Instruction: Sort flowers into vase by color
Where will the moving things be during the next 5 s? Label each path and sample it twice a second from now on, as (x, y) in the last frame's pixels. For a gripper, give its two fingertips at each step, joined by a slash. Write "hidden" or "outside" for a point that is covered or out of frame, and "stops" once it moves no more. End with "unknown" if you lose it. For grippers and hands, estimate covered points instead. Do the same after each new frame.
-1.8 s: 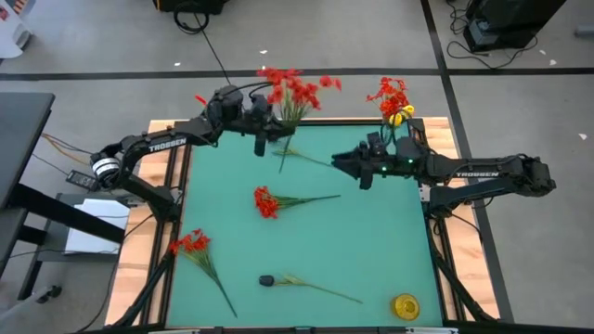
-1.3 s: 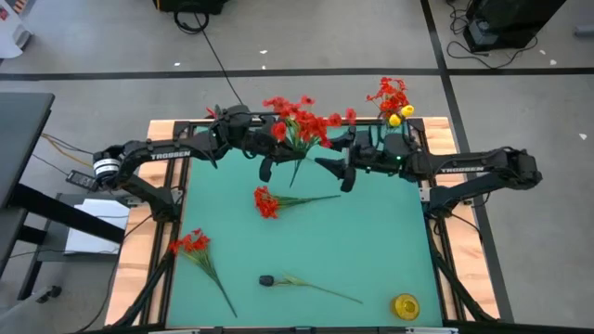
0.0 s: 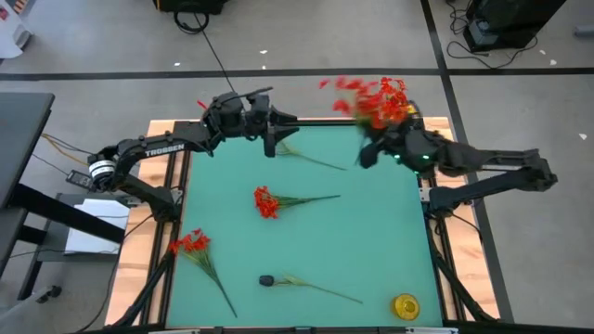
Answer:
red flower bunch: (368, 109) (424, 91) (460, 79) (452, 73) (427, 72) (415, 83) (412, 89) (408, 98) (408, 101) stops
robot's right gripper: (363, 123)/(363, 123) (430, 102)/(431, 102) (448, 97)/(449, 97) (436, 83)/(437, 83) (416, 88)/(417, 88) (405, 90)/(415, 89) (404, 97)/(415, 95) (404, 110)/(414, 106) (410, 116)/(421, 113) (416, 110)/(431, 106) (395, 100)/(404, 95)

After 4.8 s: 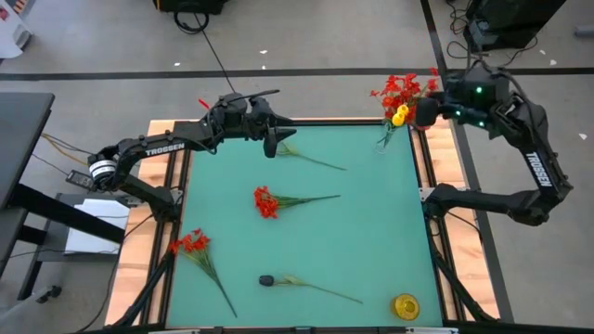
robot's left gripper: (293, 122)/(296, 131) (293, 123)/(297, 131) (288, 121)/(292, 129) (276, 125)/(280, 134) (270, 127)/(274, 136) (282, 145)/(286, 154) (290, 179)/(295, 186) (270, 215)/(278, 220) (263, 227)/(271, 234) (239, 254)/(245, 263) (242, 256)/(247, 267)
robot's right gripper: (411, 101)/(425, 96) (380, 108)/(386, 102) (349, 120)/(352, 114) (317, 130)/(321, 124) (315, 137)/(317, 132) (341, 175)/(343, 168) (351, 205)/(351, 198) (339, 227)/(340, 223) (336, 222)/(340, 220) (324, 241)/(330, 240) (322, 257)/(327, 254)

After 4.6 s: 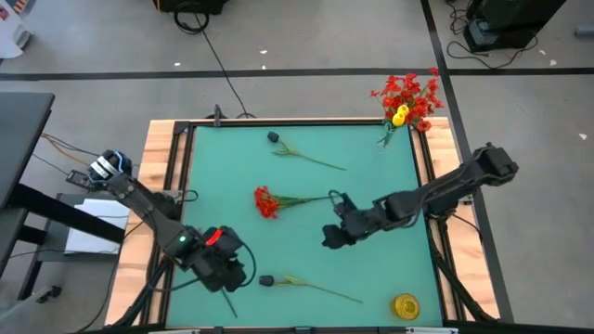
black tulip: (303, 285) (303, 285) (303, 285) (303, 284) (303, 264) (294, 218) (279, 182) (274, 161) (271, 157) (272, 163) (280, 186)
robot's left gripper: (238, 255)/(244, 265) (243, 258)/(248, 269) (244, 258)/(248, 270) (243, 262)/(248, 273) (249, 251)/(256, 261) (255, 232)/(261, 242) (282, 198)/(288, 209) (292, 177)/(298, 188) (285, 166)/(290, 177) (294, 173)/(295, 178) (292, 200)/(292, 200)
robot's right gripper: (323, 245)/(329, 244) (320, 263)/(324, 259) (304, 290)/(304, 280) (307, 288)/(307, 281) (306, 269)/(306, 269) (307, 218)/(307, 217) (285, 186)/(285, 186) (282, 168)/(282, 168) (282, 162)/(282, 162) (282, 165)/(282, 164) (290, 184)/(290, 176)

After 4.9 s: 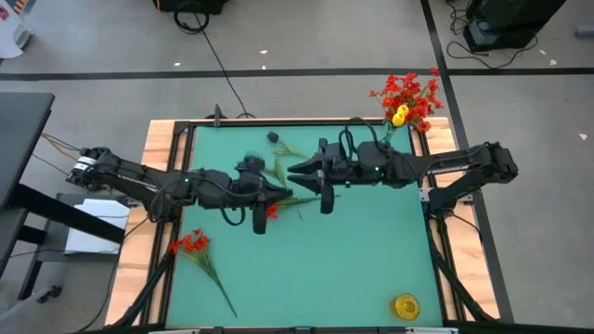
black tulip: (277, 181) (284, 190) (286, 189) (316, 195) (369, 236) (395, 261) (412, 280) (424, 295) stops
robot's left gripper: (292, 193)/(292, 193) (290, 206)/(290, 206) (290, 210)/(290, 210) (283, 216)/(284, 221) (277, 220)/(279, 227) (306, 233)/(309, 239) (324, 240)/(325, 243) stops
robot's right gripper: (288, 178)/(288, 170) (291, 201)/(288, 192) (285, 194)/(284, 192) (310, 200)/(310, 199) (367, 245)/(366, 244) (413, 281)/(412, 279) (423, 298)/(422, 296) (424, 299)/(423, 298) (417, 296)/(415, 295) (413, 297)/(412, 295) (412, 296)/(410, 294)

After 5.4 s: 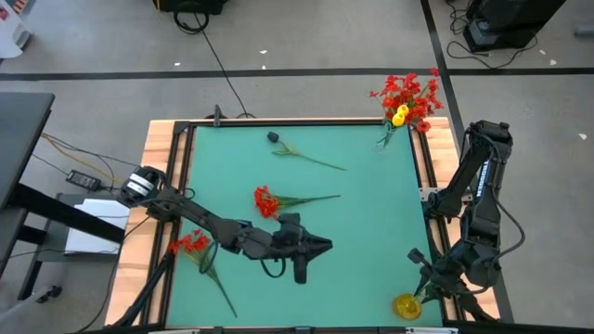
black tulip: (422, 295) (419, 298) (411, 296) (408, 298) (404, 290) (402, 281) (400, 284) (398, 287) (401, 274) stops
robot's left gripper: (332, 242)/(332, 246) (355, 246)/(358, 260) (362, 251)/(365, 265) (360, 251)/(363, 264) (359, 251)/(362, 264) (357, 254)/(361, 268) (357, 250)/(361, 263) stops
robot's right gripper: (423, 304)/(416, 297) (440, 311)/(424, 299) (436, 305)/(422, 291) (430, 308)/(410, 290) (415, 295)/(398, 277) (420, 310)/(401, 293) (420, 313)/(401, 296) (414, 314)/(396, 297) (409, 306)/(393, 290) (409, 304)/(399, 296) (405, 302)/(401, 298)

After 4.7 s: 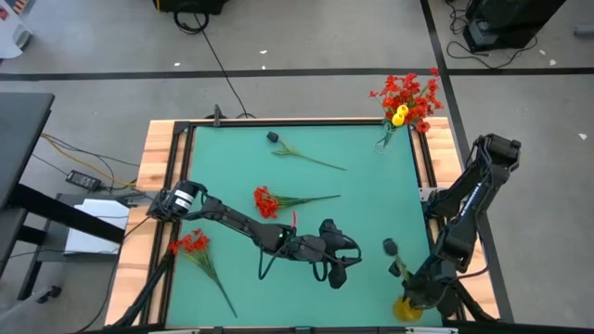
black tulip: (401, 269) (402, 273) (400, 273) (401, 265) (403, 256) (400, 238) (385, 226) (363, 244) (357, 246) stops
yellow glass vase: (407, 309) (403, 301) (402, 298) (399, 295) (396, 292) (402, 292) (416, 297) stops
robot's left gripper: (358, 247)/(361, 260) (358, 247)/(361, 260) (358, 247)/(361, 260) (358, 245)/(362, 258) (359, 239)/(363, 252) (359, 239)/(363, 251) (357, 240)/(362, 251) (326, 242)/(333, 252) (338, 250)/(343, 261) (345, 255)/(349, 267) (344, 256)/(348, 269)
robot's right gripper: (409, 305)/(403, 301) (400, 289)/(396, 285) (398, 285)/(398, 284) (399, 280)/(398, 280) (397, 270)/(395, 267) (399, 260)/(394, 248) (366, 231)/(366, 217) (372, 243)/(375, 233) (401, 255)/(402, 244) (411, 271)/(412, 260) (419, 284)/(420, 273)

